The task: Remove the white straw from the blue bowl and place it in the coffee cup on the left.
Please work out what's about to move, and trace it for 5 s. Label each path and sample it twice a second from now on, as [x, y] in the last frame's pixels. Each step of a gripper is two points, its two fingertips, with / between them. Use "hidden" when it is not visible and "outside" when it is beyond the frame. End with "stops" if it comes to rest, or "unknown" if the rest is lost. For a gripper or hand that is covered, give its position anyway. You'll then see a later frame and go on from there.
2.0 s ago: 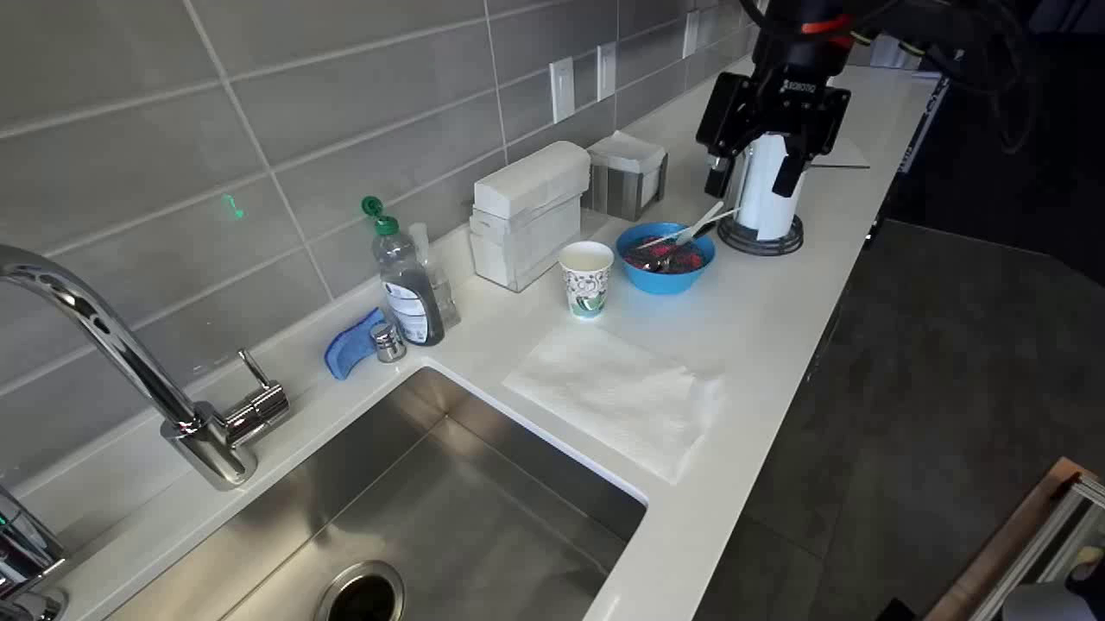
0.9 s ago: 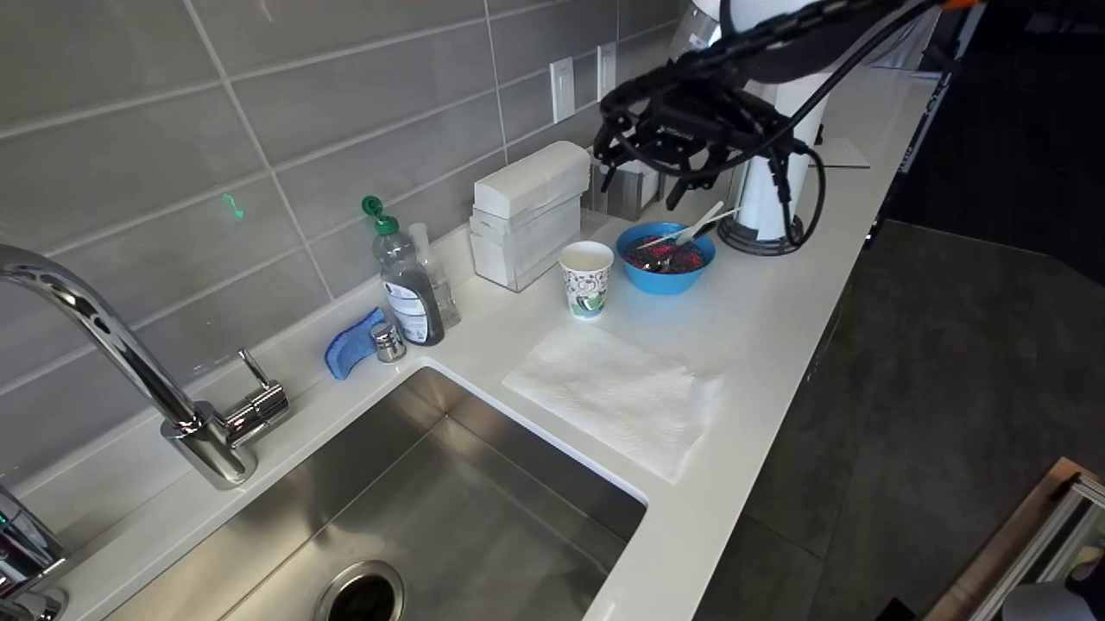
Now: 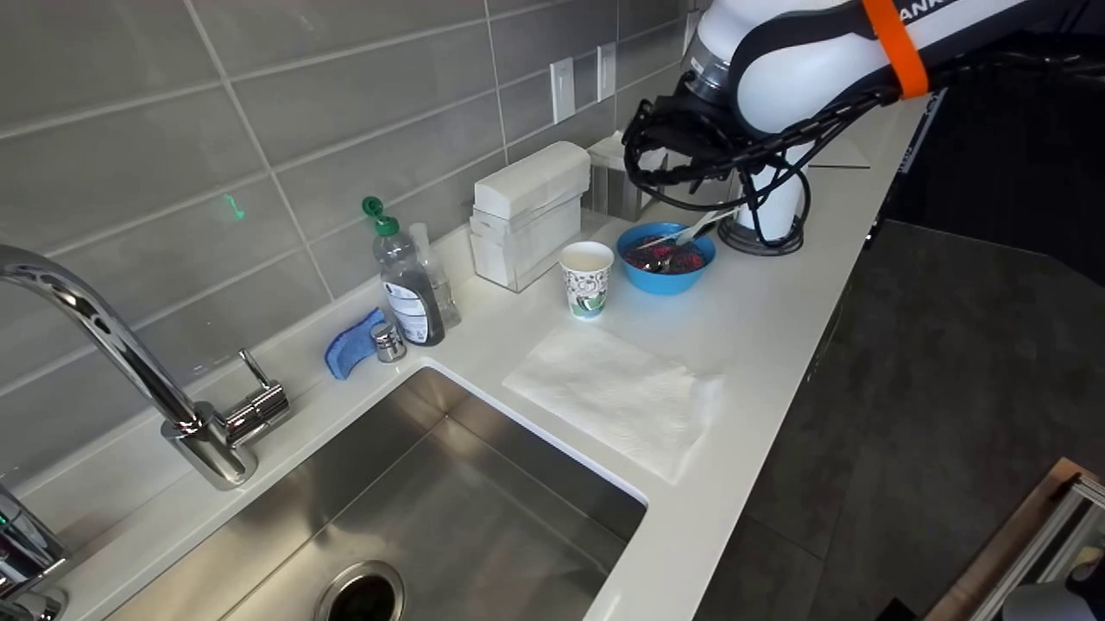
gripper: [690, 187]/[636, 168] [750, 205]/[695, 192] [709, 224]/[663, 203] [686, 219]/[647, 194] [699, 222]/[670, 194] [695, 239]/[678, 215] [682, 237]/[672, 220] [675, 238]/[669, 226] [675, 237]/[673, 231] [676, 236]/[675, 234] [673, 226]/[672, 224]

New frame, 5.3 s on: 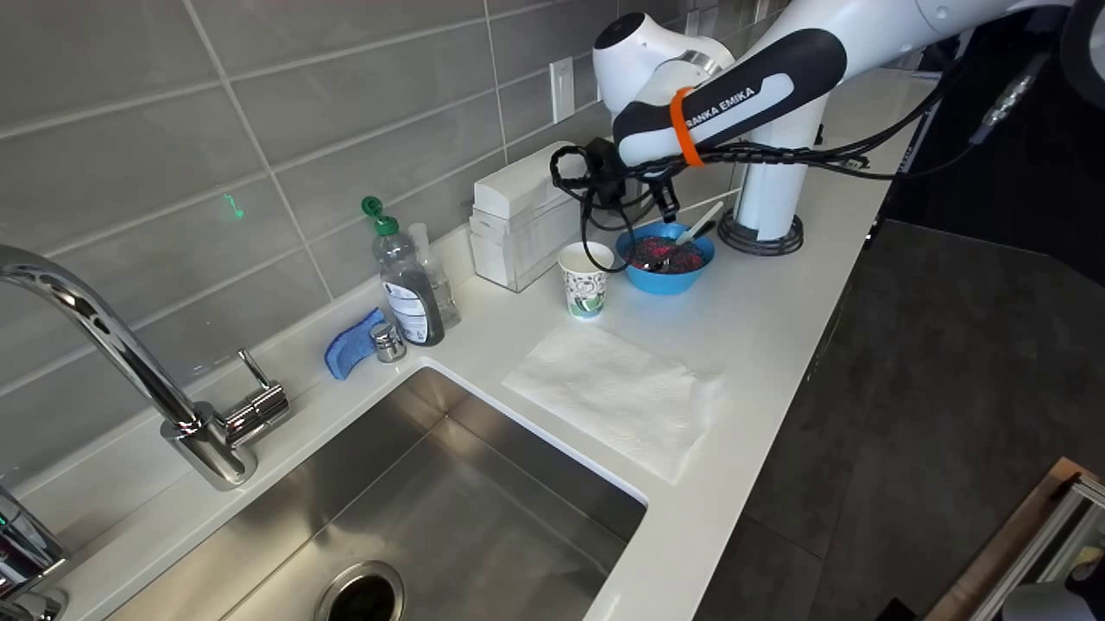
white straw: [682, 209] [681, 191] [681, 171] hidden hidden hidden hidden hidden hidden hidden [627, 171]
gripper: [672, 218]/[671, 216] [672, 197]/[671, 195] [669, 184]/[668, 182] [664, 172]/[662, 170] [643, 187]/[641, 185] [637, 197]/[634, 195] [625, 184]/[622, 181] [623, 170]/[621, 168] [620, 177]/[617, 175] [613, 188]/[609, 187] [616, 199]/[613, 197]

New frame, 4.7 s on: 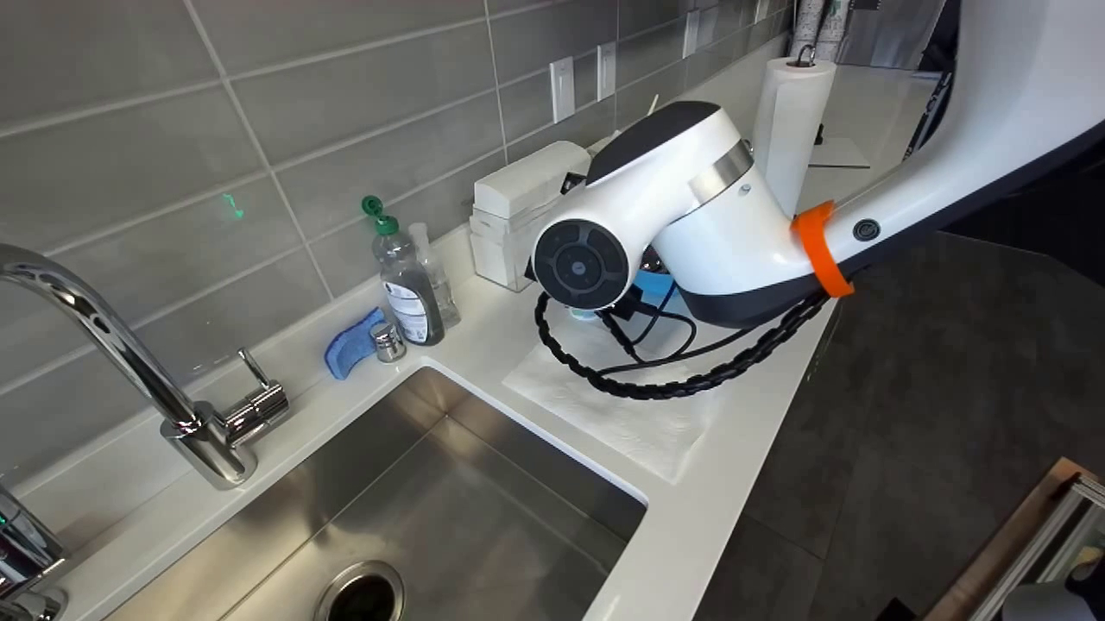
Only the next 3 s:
gripper: [616, 190]/[612, 188] [612, 200]/[609, 198] [610, 196]/[607, 194] [607, 212]/[603, 210] [605, 220]/[601, 218] [614, 226]/[583, 215] [618, 223]/[563, 200]

